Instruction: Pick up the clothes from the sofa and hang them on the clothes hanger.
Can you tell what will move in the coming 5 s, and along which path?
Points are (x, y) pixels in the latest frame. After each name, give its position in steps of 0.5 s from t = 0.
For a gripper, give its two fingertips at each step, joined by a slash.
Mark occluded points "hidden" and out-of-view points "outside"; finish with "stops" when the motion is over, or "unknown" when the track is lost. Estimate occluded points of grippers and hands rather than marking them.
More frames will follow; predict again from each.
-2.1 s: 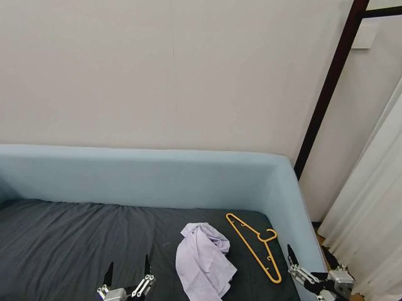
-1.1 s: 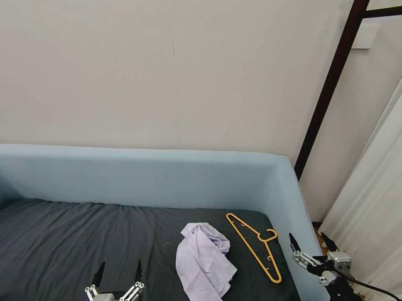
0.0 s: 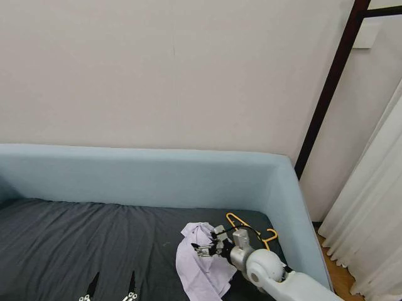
lavender shirt: (203, 263) (203, 263) (203, 262) (201, 253) (194, 239) (185, 227) (188, 234) (202, 258) (204, 260) stops
robot's left gripper: (99, 274)/(132, 272) (99, 277)/(131, 274) (96, 277)/(128, 273) (97, 278)/(129, 274) (93, 276)/(125, 269) (85, 281)/(118, 272) (96, 285)/(128, 276) (100, 287)/(132, 280) (104, 291)/(132, 279) (122, 283)/(145, 270) (149, 263)/(161, 247)
robot's right gripper: (213, 234)/(195, 243) (207, 239)/(195, 246) (204, 241)/(201, 242) (200, 234)/(200, 234) (188, 190)/(188, 190) (163, 147)/(162, 147) (230, 252)/(229, 252) (235, 282)/(235, 282) (245, 274)/(235, 278) (268, 258)/(247, 267) (259, 250)/(237, 259)

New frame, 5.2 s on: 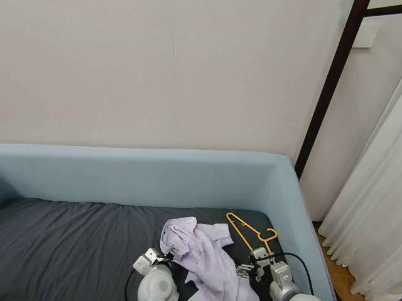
robot's left gripper: (161, 263)/(173, 247) (167, 258)/(176, 245) (168, 264)/(177, 253) (173, 259)/(179, 252) (178, 257)/(178, 257) (188, 276)/(188, 276) (189, 286)/(189, 285) (187, 287)/(187, 287) (179, 289)/(179, 289) stops
robot's right gripper: (257, 249)/(236, 257) (260, 247)/(238, 255) (258, 246)/(237, 254) (257, 246)/(235, 254) (256, 246)/(234, 253) (232, 222)/(213, 226) (204, 213)/(188, 219) (202, 220)/(186, 225) (200, 226)/(187, 229) (195, 230)/(191, 231) (190, 227)/(190, 227)

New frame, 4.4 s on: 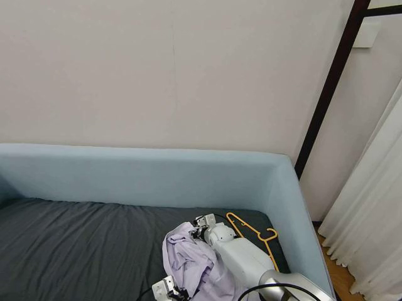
lavender shirt: (207, 265) (205, 264) (202, 260) (191, 246) (175, 215) (161, 178) (173, 190) (192, 211) (181, 242) (185, 256) (186, 261)
robot's left gripper: (180, 290)/(180, 290) (179, 290)/(179, 290) (172, 282)/(172, 282) (144, 246)/(144, 246) (124, 176)/(124, 176) (99, 127)/(99, 127) (124, 123)/(124, 123) (109, 131)/(109, 131) (117, 181)/(117, 181) (142, 207)/(142, 207) (143, 216)/(143, 216)
robot's right gripper: (197, 229)/(191, 231) (191, 228)/(191, 228) (190, 218)/(190, 218) (194, 194)/(194, 194) (202, 152)/(202, 152) (190, 99)/(190, 99) (221, 114)/(221, 114) (232, 129)/(232, 129) (217, 178)/(217, 178) (216, 202)/(216, 202) (218, 212)/(217, 212)

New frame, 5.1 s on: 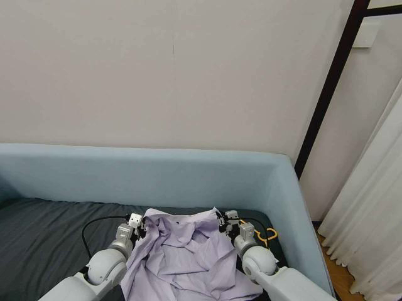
orange clothes hanger: (256, 246) (256, 246) (256, 246) (256, 246) (255, 244) (253, 236) (249, 225) (239, 219) (219, 238) (202, 245) (192, 237)
robot's left gripper: (144, 217)/(144, 218) (147, 221)/(147, 221) (147, 226)/(148, 226) (148, 228)/(148, 228) (149, 227)/(149, 227) (147, 228)/(147, 228) (148, 229)/(148, 229) (143, 223)/(143, 224) (142, 222)/(142, 222) (144, 231)/(144, 231) (149, 230)/(149, 230)
robot's right gripper: (220, 212)/(217, 212) (247, 213)/(234, 215) (260, 232)/(243, 237) (273, 242)/(257, 244) (271, 248)/(263, 248) (268, 249)/(267, 249) (261, 223)/(260, 223) (258, 218)/(257, 219) (241, 239)/(240, 240) (216, 244)/(215, 245) (214, 233)/(213, 234)

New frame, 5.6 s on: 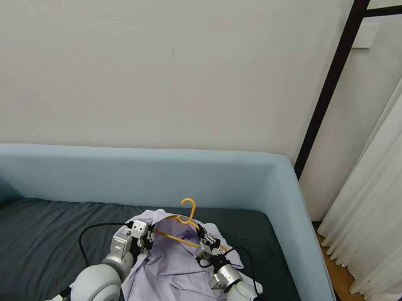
lavender shirt: (183, 260) (179, 256) (174, 253) (172, 253) (175, 251) (177, 250) (176, 251) (176, 250) (177, 249) (179, 249) (180, 250)
orange clothes hanger: (181, 228) (177, 222) (175, 217) (175, 213) (181, 207) (184, 202) (182, 202) (183, 201) (187, 197) stops
robot's left gripper: (153, 225)/(153, 225) (155, 228)/(155, 228) (155, 236)/(155, 236) (133, 227)/(149, 231) (135, 182)/(159, 201) (124, 168)/(136, 193) (117, 182)/(130, 203) (145, 180)/(158, 197) (161, 173)/(169, 193) (167, 181)/(173, 200) (176, 197)/(177, 205)
robot's right gripper: (198, 226)/(198, 227) (191, 221)/(190, 222) (192, 214)/(191, 215) (194, 208)/(193, 209) (205, 204)/(204, 205) (204, 198)/(203, 199) (201, 199)/(200, 200) (202, 197)/(201, 198) (206, 193)/(206, 194) stops

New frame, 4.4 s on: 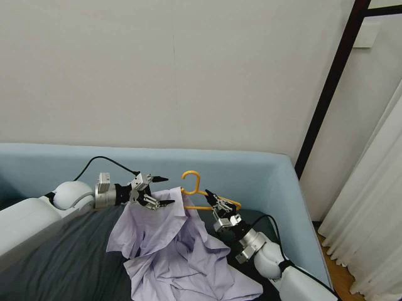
lavender shirt: (179, 249) (180, 250) (181, 250) (182, 251) (182, 251) (180, 250) (178, 249) (176, 249) (174, 249) (173, 247) (173, 241)
orange clothes hanger: (188, 196) (188, 196) (188, 194) (187, 192) (187, 189) (185, 187) (182, 184) (178, 186) (173, 188) (170, 189) (159, 192)
robot's left gripper: (167, 180)/(173, 199) (171, 193)/(174, 204) (182, 202)/(182, 204) (179, 201)/(179, 202) (176, 194)/(176, 194) (175, 192)/(175, 192) (171, 189)/(171, 190) (167, 193)/(167, 194) (165, 195)/(165, 196) (157, 192)/(157, 192) (146, 197)/(146, 197)
robot's right gripper: (207, 192)/(207, 193) (205, 192)/(205, 193) (208, 196)/(208, 197) (207, 198)/(206, 199) (222, 207)/(212, 219) (229, 244)/(215, 263) (218, 236)/(204, 251) (214, 234)/(208, 240) (206, 238)/(206, 238) (214, 215)/(214, 215) (227, 183)/(227, 183)

